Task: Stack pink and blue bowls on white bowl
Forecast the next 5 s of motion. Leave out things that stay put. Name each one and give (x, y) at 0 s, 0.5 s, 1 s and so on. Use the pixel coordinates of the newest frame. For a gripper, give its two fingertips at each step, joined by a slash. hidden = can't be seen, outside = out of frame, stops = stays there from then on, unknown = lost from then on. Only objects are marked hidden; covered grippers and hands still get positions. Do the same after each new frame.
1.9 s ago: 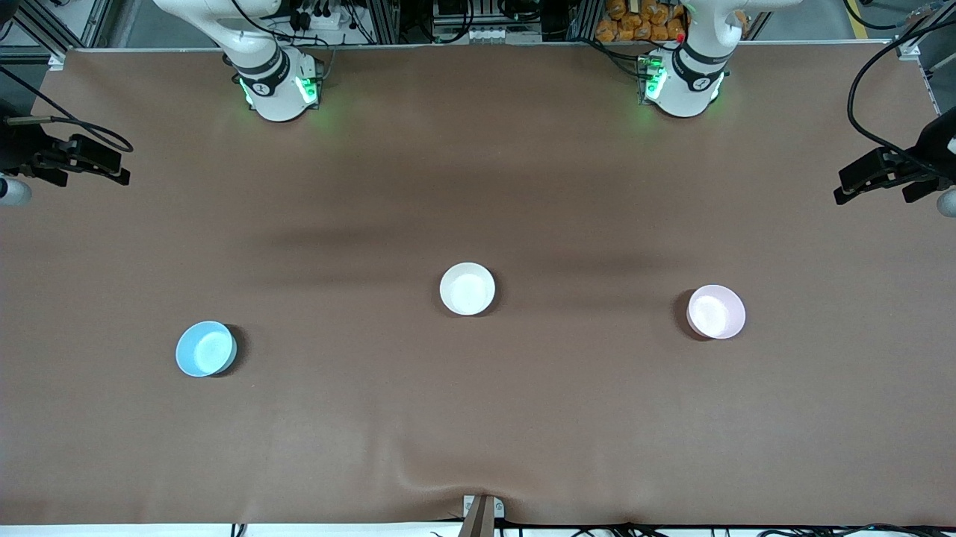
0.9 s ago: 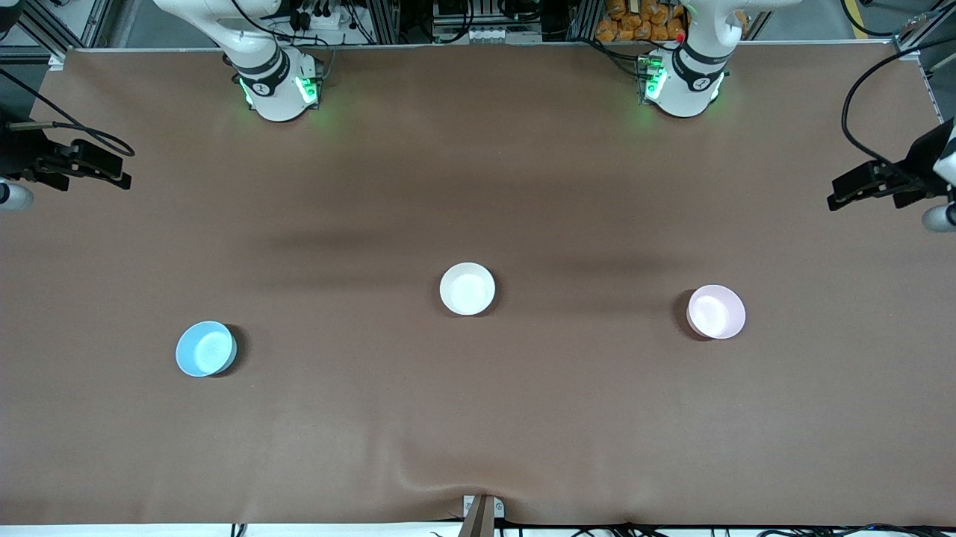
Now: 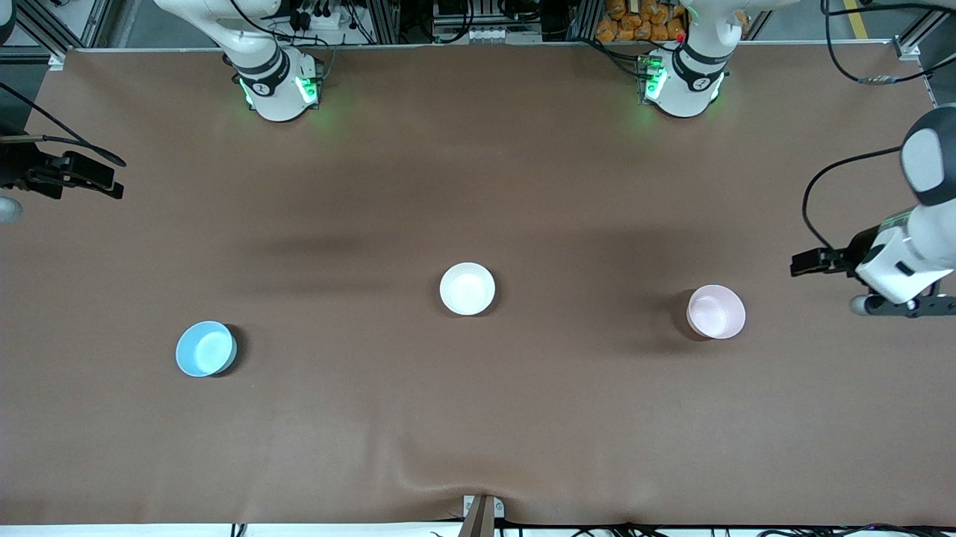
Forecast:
pink bowl: (715, 312) (715, 312) (715, 312) (715, 312) (713, 313) (708, 317) (670, 317) (608, 312) (554, 301) (500, 290) (465, 284)
robot's left gripper: (794, 273)/(845, 273) (760, 299)/(806, 299) (746, 307)/(786, 310) (737, 316)/(767, 319) (732, 320)/(754, 322) (741, 324)/(742, 324) (710, 324)/(712, 324) (624, 310)/(625, 310) (540, 292)/(541, 292) (500, 281)/(501, 281) (492, 284)/(493, 284)
robot's right gripper: (64, 193)/(120, 193) (65, 195)/(121, 195) (57, 194)/(114, 195) (58, 197)/(115, 197) (56, 196)/(113, 197) (50, 195)/(106, 196) (46, 193)/(102, 195) (41, 192)/(98, 195) (41, 192)/(98, 195) (74, 221)/(127, 223) (144, 298)/(188, 300)

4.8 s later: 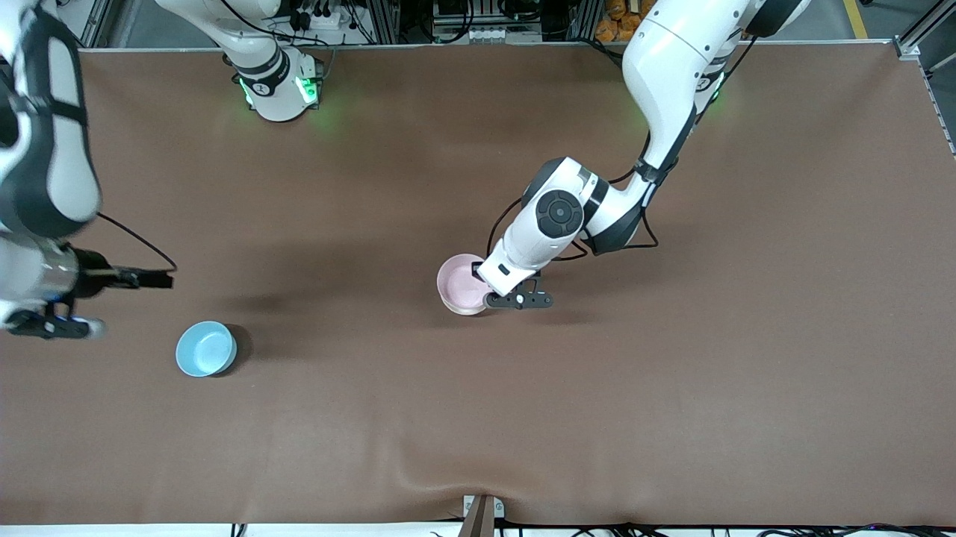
blue bowl: (206, 349) (206, 349) (206, 349) (206, 349) (209, 349) (242, 342) (319, 322) (394, 300) (452, 274) (463, 280) (465, 285)
robot's left gripper: (490, 282)/(491, 282) (492, 284)/(493, 284) (490, 283)/(491, 283) (481, 292)/(506, 292) (537, 319)/(581, 317) (628, 329)/(674, 328) (728, 286)/(782, 287) (775, 222)/(836, 223) (813, 166)/(879, 164) (821, 172)/(886, 172) (820, 175)/(885, 175)
robot's right gripper: (122, 279)/(168, 281) (165, 331)/(206, 332) (158, 346)/(198, 344) (172, 346)/(200, 345) (186, 350)/(187, 350) (205, 342)/(206, 342) (280, 324)/(281, 324) (376, 295)/(377, 295) (428, 268)/(429, 268) (439, 276)/(440, 277) (440, 280)/(441, 280)

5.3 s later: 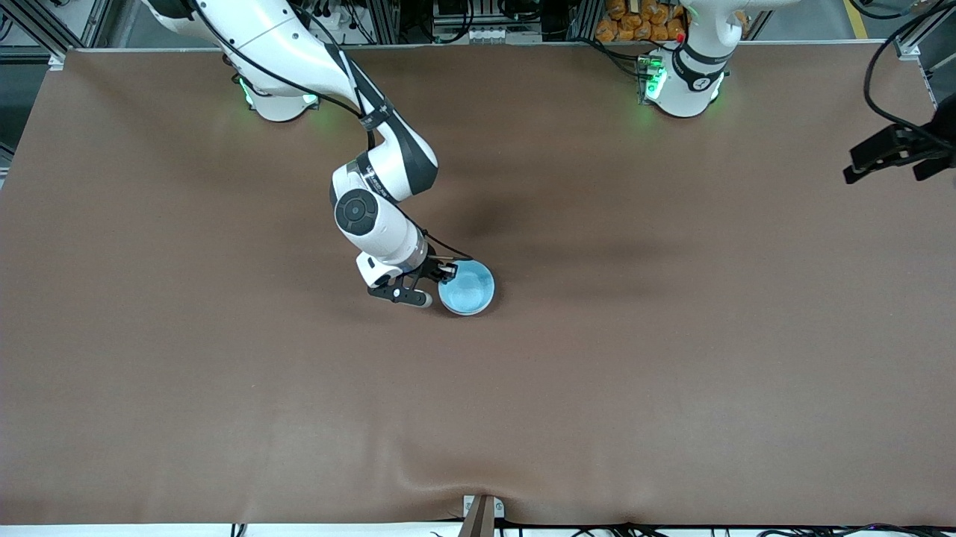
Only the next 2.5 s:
robot's right gripper: (439, 278)/(445, 279) (397, 286)/(430, 295) (278, 294)/(318, 303) (159, 267)/(199, 272) (103, 219)/(155, 222) (71, 205)/(127, 208)

